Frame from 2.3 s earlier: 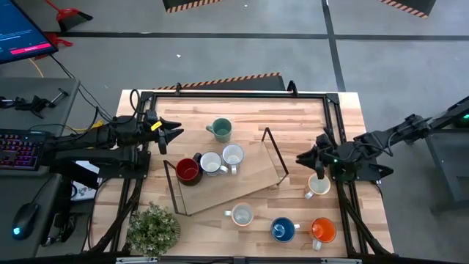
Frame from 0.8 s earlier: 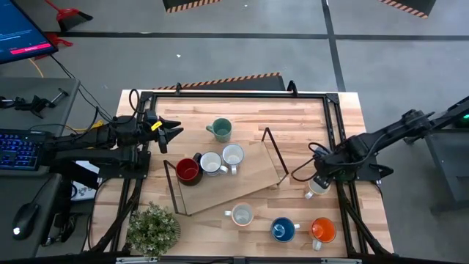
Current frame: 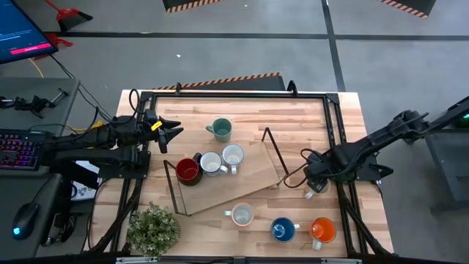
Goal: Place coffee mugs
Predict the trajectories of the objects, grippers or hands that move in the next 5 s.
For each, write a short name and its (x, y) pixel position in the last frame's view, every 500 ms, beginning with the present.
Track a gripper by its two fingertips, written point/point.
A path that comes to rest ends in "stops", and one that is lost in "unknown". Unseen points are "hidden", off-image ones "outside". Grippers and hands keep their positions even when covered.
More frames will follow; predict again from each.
white mug with cream interior: (318, 186) (318, 186) (317, 183) (297, 183) (280, 180) (270, 168) (261, 156) (254, 150) stops
robot's right gripper: (319, 180)/(324, 174) (319, 179)/(324, 174) (321, 177)/(321, 177) (314, 181)/(314, 181) (283, 160)/(283, 160) (267, 135)/(267, 135) (258, 133)/(258, 133) (252, 139)/(252, 139) stops

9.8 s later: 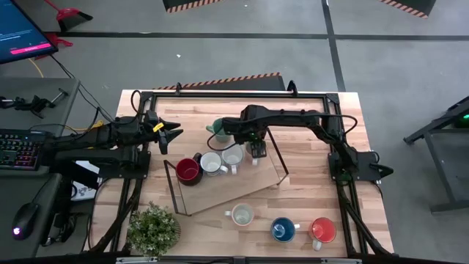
robot's left gripper: (181, 125)/(183, 130) (181, 125)/(183, 130) (181, 125)/(183, 130) (181, 125)/(183, 130) (181, 125)/(183, 130) (181, 125)/(183, 129) (180, 121)/(183, 126) (181, 119)/(184, 123) (191, 116)/(194, 120) (205, 106)/(209, 111) (211, 113)/(214, 117)
robot's right gripper: (259, 144)/(258, 136) (244, 141)/(244, 132) (244, 139)/(245, 130) (237, 134)/(239, 125) (244, 127)/(246, 118) (274, 129)/(276, 119) (283, 139)/(288, 133) (282, 131)/(287, 125) (292, 120)/(298, 115) (290, 126)/(295, 121) (291, 127)/(296, 123)

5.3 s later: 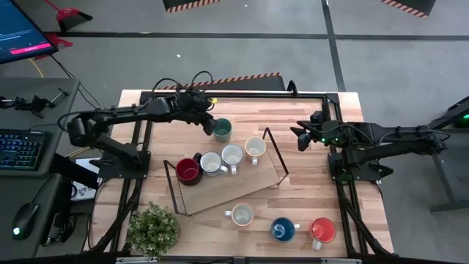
robot's left gripper: (213, 117)/(217, 121) (217, 115)/(221, 120) (217, 120)/(220, 124) (217, 123)/(220, 127) (222, 124)/(223, 124) (228, 117)/(228, 117) (232, 106)/(232, 106) (214, 133)/(215, 133) (209, 169)/(210, 169) (209, 188)/(209, 188) (206, 190)/(206, 190)
robot's right gripper: (291, 127)/(296, 123) (291, 127)/(296, 123) (290, 129)/(295, 124) (291, 130)/(296, 125) (291, 130)/(296, 125) (291, 130)/(296, 125) (291, 130)/(297, 125) (291, 131)/(297, 125) (290, 137)/(294, 131) (288, 144)/(292, 138) (286, 151)/(290, 146)

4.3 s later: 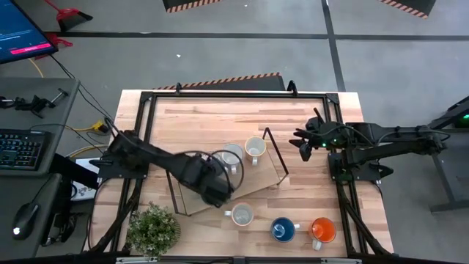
robot's left gripper: (209, 184)/(209, 184) (208, 191)/(208, 191) (199, 190)/(199, 190) (197, 186)/(197, 186) (196, 191)/(197, 191) (192, 190)/(192, 191) (190, 190)/(190, 190) (190, 189)/(191, 190) (189, 188)/(192, 192) (187, 187)/(192, 191) (186, 181)/(190, 185)
robot's right gripper: (289, 140)/(293, 135) (287, 149)/(291, 144) (285, 152)/(288, 147) (282, 155)/(285, 149) stops

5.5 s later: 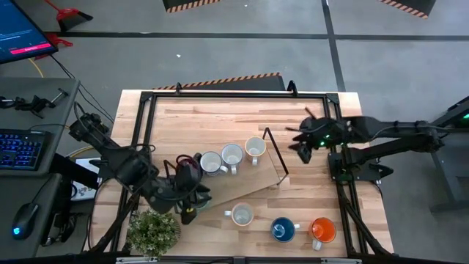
robot's left gripper: (211, 190)/(212, 197) (213, 203)/(215, 210) (212, 185)/(214, 192) (197, 155)/(200, 162) (190, 144)/(193, 150) (184, 140)/(188, 146) (176, 139)/(180, 144) (166, 141)/(168, 146) (165, 156)/(163, 162) (169, 168)/(167, 175) (168, 168)/(166, 175)
robot's right gripper: (288, 147)/(292, 141) (310, 186)/(307, 178) (284, 213)/(283, 203) (251, 213)/(248, 203) (243, 208)/(241, 198) (239, 209)/(237, 199) stops

